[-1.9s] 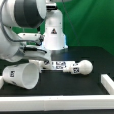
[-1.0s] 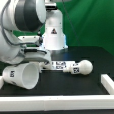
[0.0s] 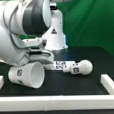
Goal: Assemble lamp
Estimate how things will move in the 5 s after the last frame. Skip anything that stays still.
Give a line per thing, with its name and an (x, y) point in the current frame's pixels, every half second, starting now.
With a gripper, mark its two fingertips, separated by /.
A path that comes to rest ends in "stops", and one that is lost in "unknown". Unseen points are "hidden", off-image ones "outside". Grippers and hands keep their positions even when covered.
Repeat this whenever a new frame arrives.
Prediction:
white lamp shade: (27, 75) (27, 75) (27, 75) (27, 75) (27, 75) (27, 75) (27, 75) (27, 75) (27, 75) (25, 77) (22, 79)
gripper: (27, 63)/(42, 63) (33, 63)/(36, 63) (35, 62)/(35, 62) (35, 49)/(35, 49) (32, 49)/(38, 49) (17, 45)/(31, 46) (17, 48)/(30, 51) (15, 50)/(27, 54) (22, 51)/(32, 57) (24, 52)/(33, 58) (27, 56)/(37, 62)

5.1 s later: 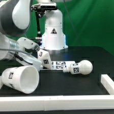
white lamp shade: (21, 79) (20, 80) (20, 80) (20, 80) (20, 80) (20, 80) (20, 80) (19, 81) (18, 81) stops
gripper: (28, 56)/(38, 63) (28, 57)/(38, 64) (30, 57)/(37, 61) (30, 50)/(32, 51) (33, 50)/(33, 50) (30, 51)/(32, 51) (25, 50)/(32, 54) (24, 52)/(31, 58) (23, 51)/(29, 58) (21, 51)/(25, 61) (23, 52)/(28, 62)

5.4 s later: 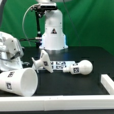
gripper: (24, 52)/(28, 63) (25, 50)/(27, 64) (25, 50)/(27, 64) (25, 52)/(30, 63) (24, 54)/(31, 61) (23, 56)/(31, 59) (25, 55)/(30, 62) (25, 55)/(30, 62) (25, 56)/(29, 63) (28, 58)/(27, 64) (32, 59)/(32, 65)

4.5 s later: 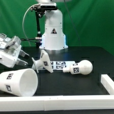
white lamp base: (43, 62) (44, 62) (44, 62) (44, 62) (44, 62) (44, 62) (42, 56) (44, 50) (55, 45) (61, 48) (77, 59)
gripper: (28, 58)/(27, 64) (32, 59)/(32, 65) (32, 60)/(32, 66) (36, 60)/(36, 66) (38, 61)/(39, 67) (38, 62)/(38, 67) (34, 59)/(35, 63) (34, 51)/(35, 54) (40, 41)/(45, 42) (50, 43)/(58, 43) (65, 52)/(78, 52)

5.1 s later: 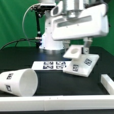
white lamp base: (81, 62) (81, 66) (82, 69) (78, 72) (78, 77) (88, 86) (98, 87) (97, 87) (96, 87) stops
gripper: (71, 54)/(84, 54) (71, 57)/(85, 57) (73, 59)/(90, 60) (71, 65)/(89, 66) (69, 66)/(88, 67) (79, 76)/(98, 77) (91, 78)/(110, 79) (88, 78)/(111, 79) (87, 78)/(111, 79) (82, 58)/(106, 57) (84, 59)/(107, 59)

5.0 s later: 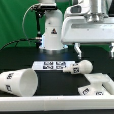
white light bulb: (80, 68) (80, 68) (80, 68) (80, 68) (80, 68) (80, 68) (80, 68) (80, 68) (79, 68) (77, 68) (77, 67)
gripper: (84, 59)/(107, 59) (97, 61)/outside (97, 61)/(112, 61) (103, 57)/(108, 56) (103, 61)/(101, 58) (105, 62)/(98, 58) (99, 63)/(95, 59) (95, 63)/(93, 59) (91, 67)/(89, 62) (88, 69)/(87, 63) (82, 71)/(82, 65)

